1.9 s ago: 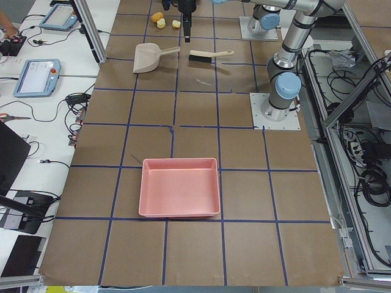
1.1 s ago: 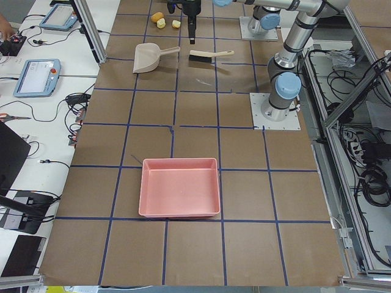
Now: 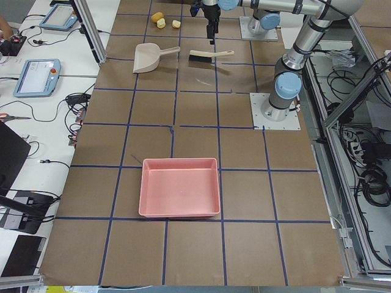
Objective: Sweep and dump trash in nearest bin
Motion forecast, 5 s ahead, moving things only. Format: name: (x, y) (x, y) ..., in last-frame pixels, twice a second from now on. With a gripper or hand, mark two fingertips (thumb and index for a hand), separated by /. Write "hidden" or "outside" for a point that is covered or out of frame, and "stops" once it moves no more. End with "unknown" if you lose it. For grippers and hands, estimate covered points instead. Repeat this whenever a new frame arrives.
human hand: (12, 35)/(8, 41) (14, 34)/(12, 39) (16, 33)/(16, 36) (17, 32)/(19, 35) stops
robot's left gripper: (215, 48)/(219, 37) (219, 50)/(221, 40) (222, 55)/(225, 47) (224, 60)/(227, 51) (223, 60)/(228, 51) (223, 60)/(227, 53) (222, 59)/(225, 53) (222, 58)/(225, 53) (223, 58)/(225, 54) (224, 56)/(225, 54) (227, 55)/(228, 52)
robot's right gripper: outside outside outside outside outside outside outside outside outside outside (183, 0)/outside

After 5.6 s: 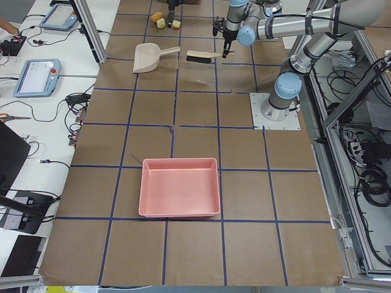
beige hand brush with black bristles: (205, 56) (197, 59) (191, 61) (189, 58) (187, 56) (184, 54) (179, 46) (172, 34) (165, 28) (165, 25) (168, 23)
beige dustpan: (150, 57) (150, 57) (150, 57) (150, 52) (150, 32) (151, 12) (160, 2) (169, 1) (168, 3) (167, 5) (166, 6)
robot's left gripper: (224, 58)/(225, 55) (215, 62)/(215, 59) (211, 61)/(211, 57) (210, 58)/(210, 55) (210, 58)/(210, 55) (209, 57)/(208, 53) (200, 46)/(200, 42) (193, 32)/(193, 29) (184, 26)/(183, 23) (186, 23)/(186, 19) (191, 22)/(191, 19)
robot's right gripper: (170, 28)/(170, 20) (170, 50)/(171, 42) (170, 56)/(171, 49) (168, 53)/(168, 50) (160, 33)/(160, 29) outside outside outside outside outside outside

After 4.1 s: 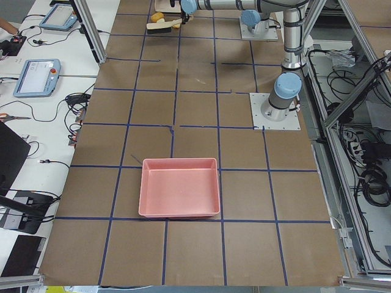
beige hand brush with black bristles: (163, 26) (166, 25) (169, 23) (172, 21) (173, 23) (175, 25) (176, 25) (175, 24) (173, 23) (172, 22) (170, 21)
robot's left gripper: (184, 25)/(183, 22) (187, 23)/(187, 19) (192, 22)/(192, 19) (190, 24)/(190, 21) (188, 25)/(187, 21) (191, 24)/(190, 21) (194, 23)/(192, 20) (193, 22)/(192, 19) (192, 20)/(191, 17) (189, 20)/(188, 17) (187, 21)/(186, 18)

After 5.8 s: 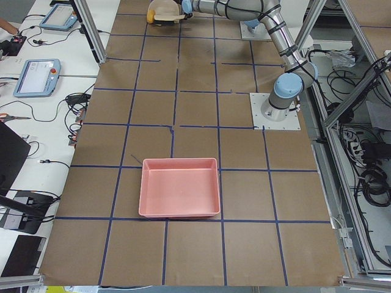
beige hand brush with black bristles: (167, 20) (167, 19) (167, 18) (167, 16) (168, 13) (168, 9) (166, 8) (163, 12) (161, 19) (159, 25) (158, 29)
beige dustpan: (164, 10) (163, 12) (161, 14) (161, 15) stops
yellow chunk: (158, 23) (158, 23) (157, 23) (157, 24) (156, 27) (156, 31) stops
robot's left gripper: (185, 20)/(185, 17) (185, 20)/(184, 17) (186, 19)/(185, 16) (186, 19)/(186, 16) (187, 16)/(187, 13) (187, 15)/(187, 12) (185, 13)/(185, 10) (181, 16)/(181, 13) (178, 16)/(178, 13) (177, 26)/(177, 23) (175, 32)/(176, 29)
robot's right gripper: outside outside (166, 1)/(162, 0) stops

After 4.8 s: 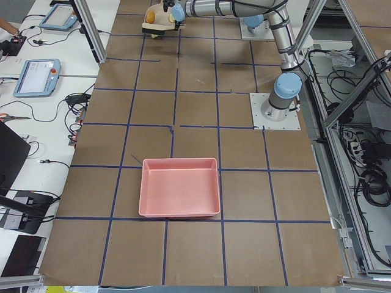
beige hand brush with black bristles: (158, 29) (157, 30) (156, 33) (157, 34) (157, 32) (158, 30) (159, 27) (160, 24) (162, 21) (158, 32) (172, 47)
beige dustpan: (160, 16) (160, 18) (159, 19) (159, 20) (159, 20) (159, 21) (159, 20) (160, 20) (160, 19) (157, 6) hidden
orange potato-shaped lump: (150, 18) (150, 20) (150, 20) (150, 21) (149, 21) (149, 21) (149, 21) (149, 21) (150, 22) (150, 6) hidden
robot's left gripper: (176, 31)/(177, 28) (173, 33)/(174, 30) (173, 36)/(173, 33) (174, 38)/(174, 36) (176, 36)/(176, 33) (175, 35)/(175, 32) (179, 32)/(179, 29) (182, 31)/(182, 28) (181, 27)/(181, 24) (176, 33)/(176, 30) (188, 48)/(188, 46)
robot's right gripper: (166, 2)/(162, 2) (165, 5)/(161, 5) (165, 5)/(161, 5) (165, 5)/(161, 5) (165, 5)/(161, 5) (164, 6)/(160, 6) (164, 8)/(159, 8) (164, 7)/(160, 7) (164, 6)/(160, 6) outside outside

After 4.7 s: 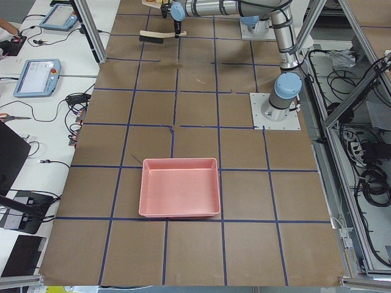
beige hand brush with black bristles: (157, 37) (179, 52) (188, 54) (194, 55) (200, 55) stops
beige dustpan: (156, 1) hidden hidden hidden hidden hidden hidden hidden (158, 3) (147, 25) (148, 46)
robot's left gripper: (177, 38)/(176, 35) (197, 52)/(196, 49) (214, 54)/(214, 51) (217, 56)/(217, 53) (218, 56)/(218, 53) (219, 58)/(219, 55) (219, 60)/(219, 57) (218, 60)/(218, 53) (214, 56)/(214, 47) (204, 56)/(203, 46) (197, 61)/(197, 50)
robot's right gripper: outside outside outside outside outside outside outside outside outside (166, 21)/(165, 19) (167, 44)/(166, 41)

